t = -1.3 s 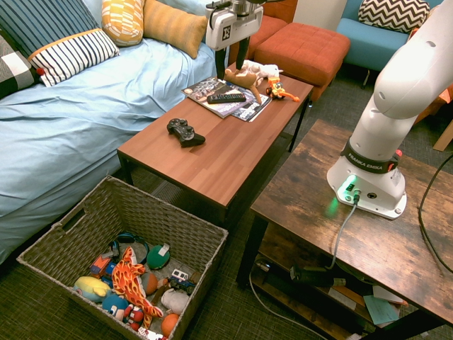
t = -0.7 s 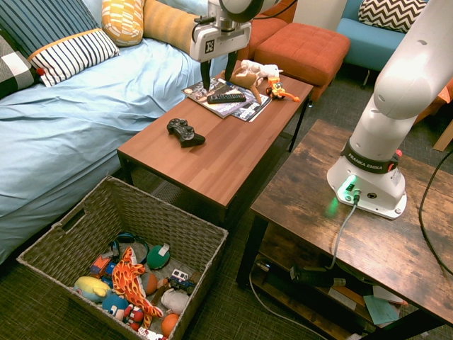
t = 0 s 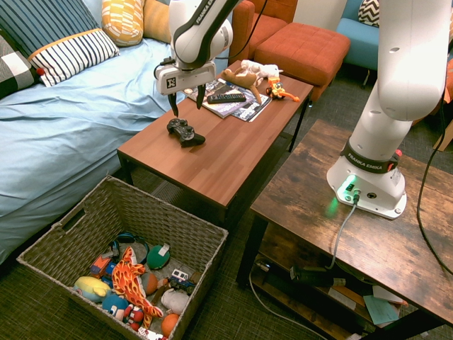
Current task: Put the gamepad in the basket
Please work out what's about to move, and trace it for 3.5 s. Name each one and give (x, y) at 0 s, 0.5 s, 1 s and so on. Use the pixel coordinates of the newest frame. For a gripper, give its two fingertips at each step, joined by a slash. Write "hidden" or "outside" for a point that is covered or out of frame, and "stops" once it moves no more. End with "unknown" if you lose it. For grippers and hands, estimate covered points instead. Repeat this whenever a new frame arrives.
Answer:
black gamepad: (185, 133) (185, 133) (185, 133) (185, 134) (184, 134) (158, 129) (136, 168) (134, 210)
gripper: (198, 107)/(178, 113) (190, 116)/(171, 123) (190, 124)/(171, 132) (190, 127)/(171, 135) (186, 129)/(173, 135) (162, 115)/(149, 122) (132, 167)/(119, 181) (133, 203)/(122, 218)

